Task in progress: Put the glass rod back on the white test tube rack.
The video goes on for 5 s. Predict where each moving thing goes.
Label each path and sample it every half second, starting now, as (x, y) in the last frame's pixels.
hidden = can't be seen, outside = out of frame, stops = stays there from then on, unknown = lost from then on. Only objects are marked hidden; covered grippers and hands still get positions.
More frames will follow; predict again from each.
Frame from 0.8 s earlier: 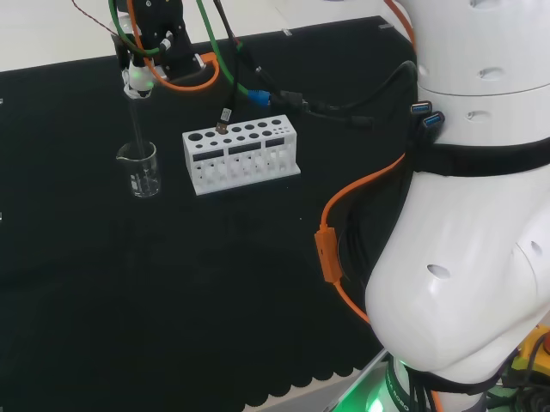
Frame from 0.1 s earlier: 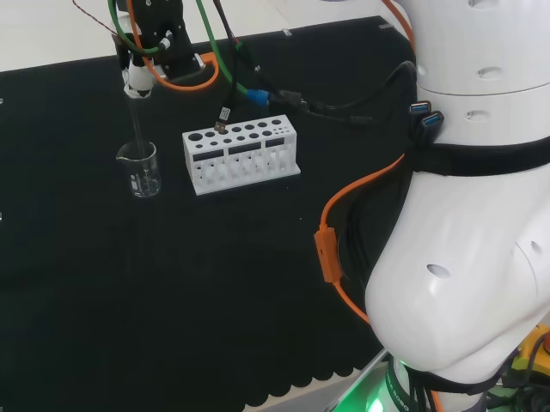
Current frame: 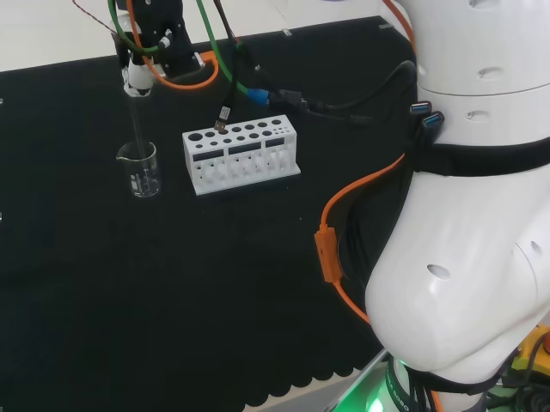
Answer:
glass rod: (138, 132) (137, 119) (140, 106) (157, 98) (174, 89) (183, 90) (190, 94) (191, 101) (189, 111) (188, 122) (188, 129)
robot's hand: (132, 84) (130, 73) (133, 59) (149, 43) (170, 39) (184, 42) (188, 47) (189, 53) (186, 63) (184, 77) (182, 84)

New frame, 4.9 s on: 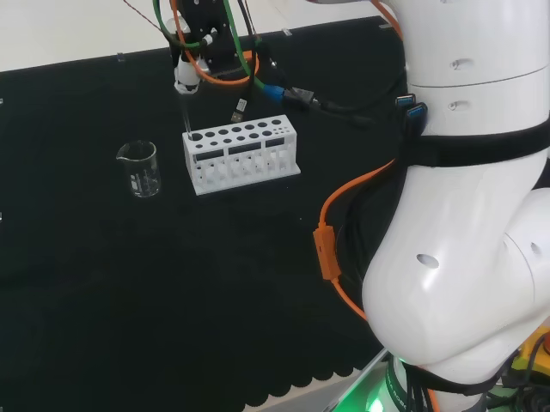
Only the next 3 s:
robot's hand: (182, 82) (181, 90) (182, 93) (184, 94) (183, 89) (189, 88) (196, 85)

